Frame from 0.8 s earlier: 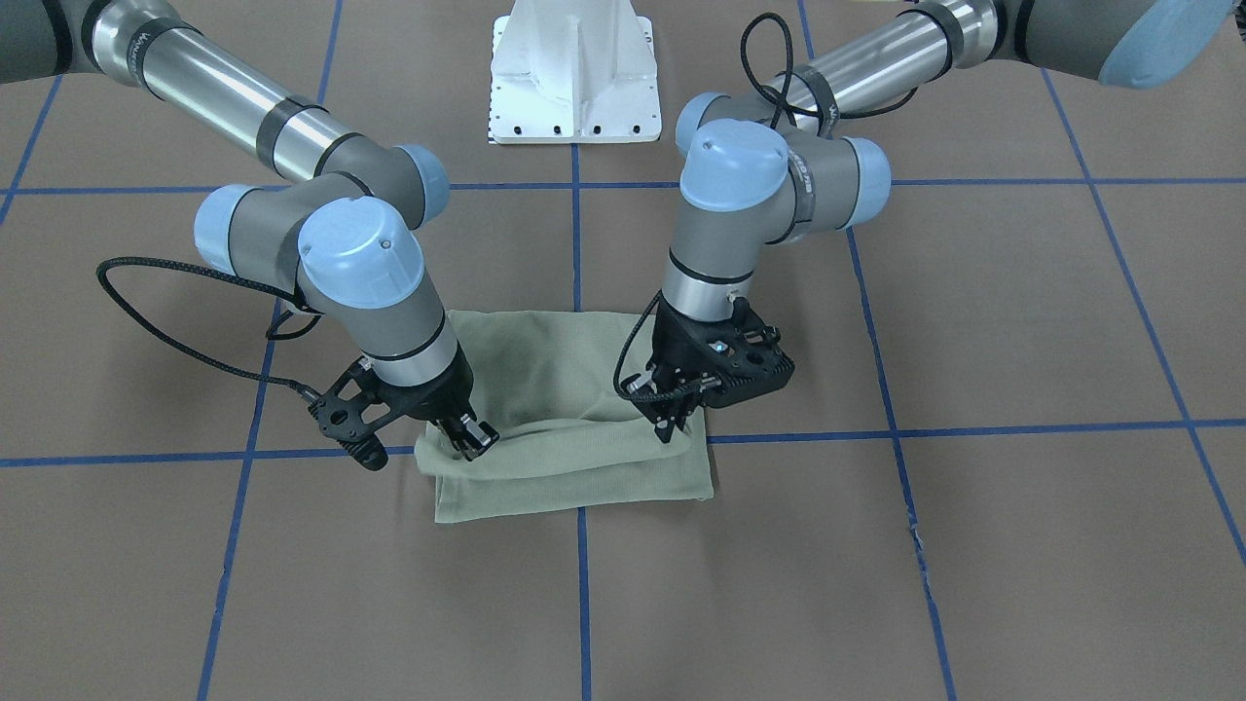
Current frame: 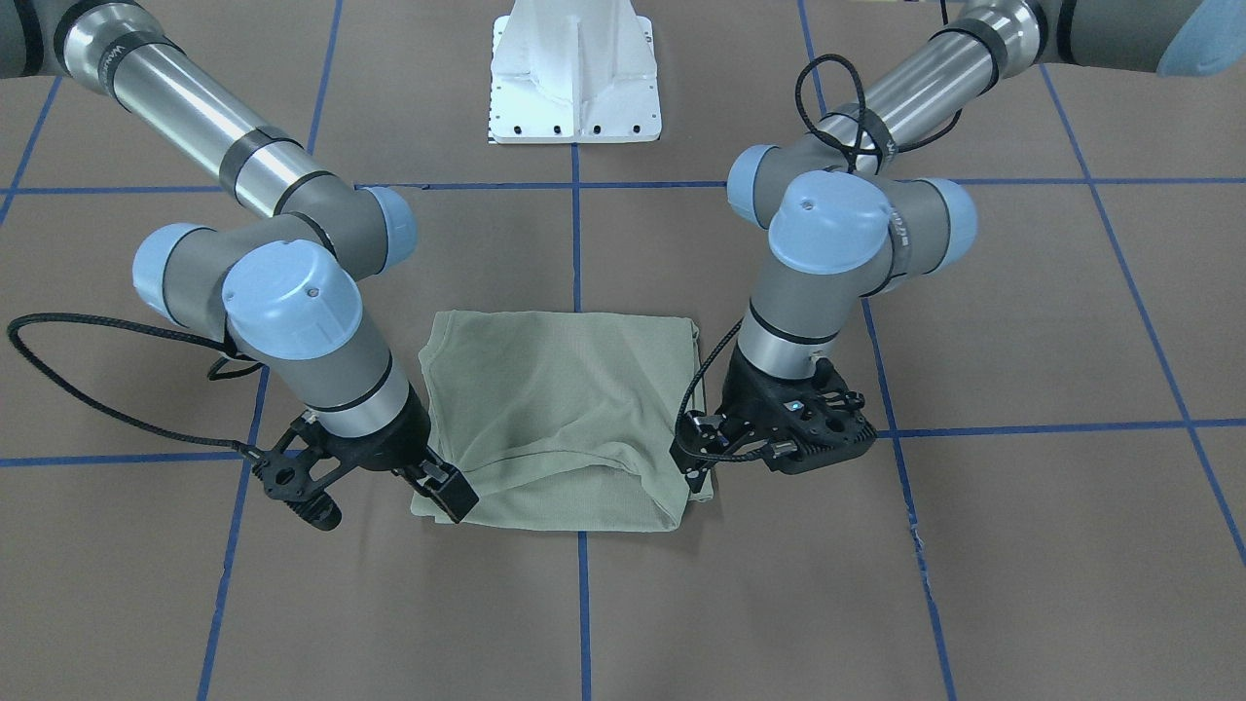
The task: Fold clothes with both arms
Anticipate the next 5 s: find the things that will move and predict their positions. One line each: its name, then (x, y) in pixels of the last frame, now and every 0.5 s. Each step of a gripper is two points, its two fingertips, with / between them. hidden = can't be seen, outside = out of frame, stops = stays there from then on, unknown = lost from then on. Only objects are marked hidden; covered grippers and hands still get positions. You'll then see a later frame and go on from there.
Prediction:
robot's left gripper: (766, 466)/(695, 484) (953, 448)/(874, 447) (1226, 418)/(1130, 398) outside outside outside outside outside stops
robot's right gripper: (458, 514)/(402, 471) (258, 525)/(184, 499) outside outside outside outside outside outside outside stops

